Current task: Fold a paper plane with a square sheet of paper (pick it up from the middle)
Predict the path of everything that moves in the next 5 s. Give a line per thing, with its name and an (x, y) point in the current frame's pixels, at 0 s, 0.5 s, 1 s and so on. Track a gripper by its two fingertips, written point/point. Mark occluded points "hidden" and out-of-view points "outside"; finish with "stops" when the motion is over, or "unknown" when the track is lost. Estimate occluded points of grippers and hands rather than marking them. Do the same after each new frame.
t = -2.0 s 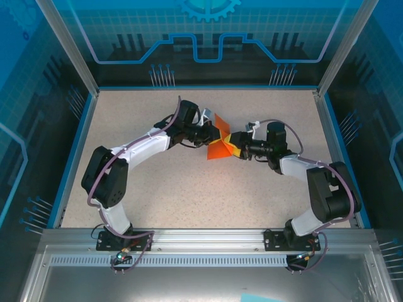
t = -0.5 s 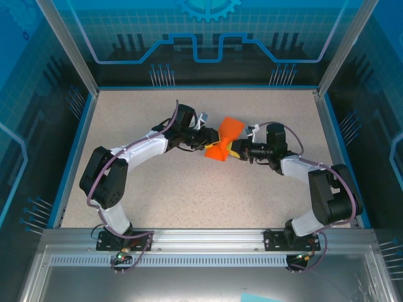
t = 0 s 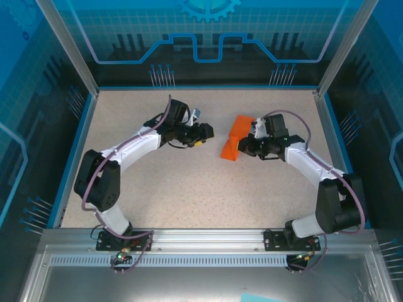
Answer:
orange paper sheet: (238, 138) (244, 142) (232, 159) (225, 164) (225, 164) (225, 164) (225, 164) (222, 167) (220, 170) (218, 171) (216, 171)
robot's left gripper: (205, 141)/(214, 136) (190, 138)/(202, 132) (175, 140)/(189, 132) (172, 141)/(187, 133) (181, 145)/(194, 137) (209, 160)/(223, 155) (213, 161)/(227, 156) (213, 160)/(227, 156) (217, 169)/(230, 165) (217, 176)/(228, 173) (216, 177)/(225, 174)
robot's right gripper: (237, 148)/(237, 148) (248, 153)/(248, 153) (234, 170)/(236, 169) (214, 181)/(221, 177) (218, 169)/(227, 167) (238, 163)/(246, 165) (237, 169)/(242, 170) (235, 176)/(236, 176) (232, 178)/(233, 179) (230, 179)/(232, 180) (228, 178)/(231, 179)

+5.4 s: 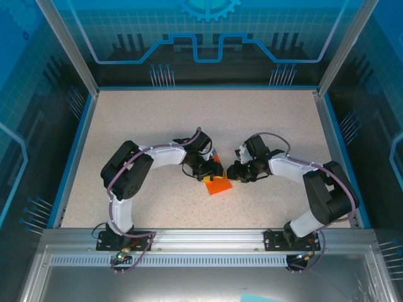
robot's left gripper: (212, 180)/(221, 178) (211, 180)/(218, 178) (211, 179)/(215, 177) (211, 179)/(215, 177) (210, 178)/(214, 176) (206, 167)/(210, 165) (202, 166)/(207, 164) (197, 155)/(204, 153) (196, 172)/(201, 170) (198, 170)/(203, 169) (200, 168)/(204, 167)
robot's right gripper: (227, 178)/(231, 179) (227, 180)/(232, 182) (216, 189)/(217, 189) (209, 189)/(209, 189) (209, 192)/(209, 192) (208, 192)/(208, 192) (209, 191)/(209, 191) (206, 191)/(206, 191) (204, 191)/(204, 191) (204, 190)/(204, 190) (223, 178)/(230, 180)

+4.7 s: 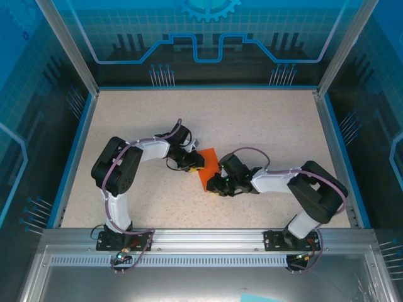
robot's left gripper: (199, 169)/(204, 168) (200, 168)/(204, 167) (200, 168)/(204, 167) (200, 168)/(205, 167) (200, 168)/(205, 167) (200, 168)/(205, 167) (200, 166)/(205, 164) (200, 158)/(204, 156) stops
robot's right gripper: (207, 189)/(211, 190) (227, 180)/(235, 183) (222, 179)/(228, 183) (222, 178)/(225, 180) (218, 174)/(219, 174) (209, 172)/(210, 172) (206, 174)/(207, 174) (206, 174)/(207, 174) (206, 173)/(207, 173) stops

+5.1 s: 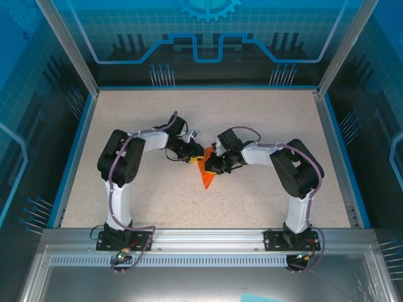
robot's left gripper: (200, 160)/(204, 158) (200, 160)/(204, 158) (200, 160)/(204, 158) (200, 160)/(204, 158) (200, 160)/(204, 158) (200, 158)/(204, 156) (196, 157)/(198, 156) (198, 165)/(200, 164) (200, 170)/(202, 168) (200, 172)/(202, 171) (200, 173)/(202, 172)

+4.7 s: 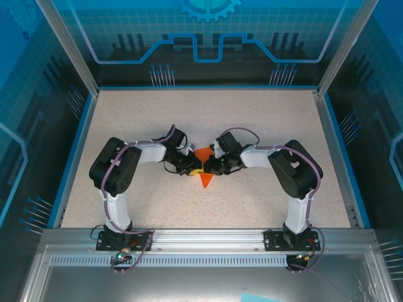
robot's left gripper: (201, 172)/(202, 171) (200, 173)/(202, 172) (200, 173)/(202, 173) (201, 173)/(203, 173) (202, 173)/(204, 172) (202, 173)/(204, 172) (203, 171)/(206, 171) (202, 166)/(208, 165) (198, 171)/(204, 170) (203, 167)/(207, 166) (202, 168)/(207, 167)
robot's right gripper: (204, 172)/(206, 172) (204, 173)/(207, 173) (208, 175)/(210, 176) (206, 174)/(207, 174) (205, 181)/(207, 181) stops

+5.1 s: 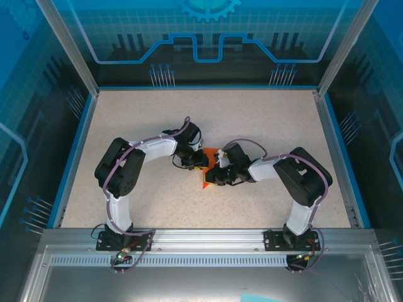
robot's right gripper: (204, 180)/(206, 181) (205, 180)/(206, 181) (206, 179)/(208, 180) (213, 163)/(216, 164) (213, 159)/(216, 160) (215, 164)/(218, 165) (219, 162)/(223, 163) (211, 171)/(215, 171) (212, 174)/(215, 174) stops

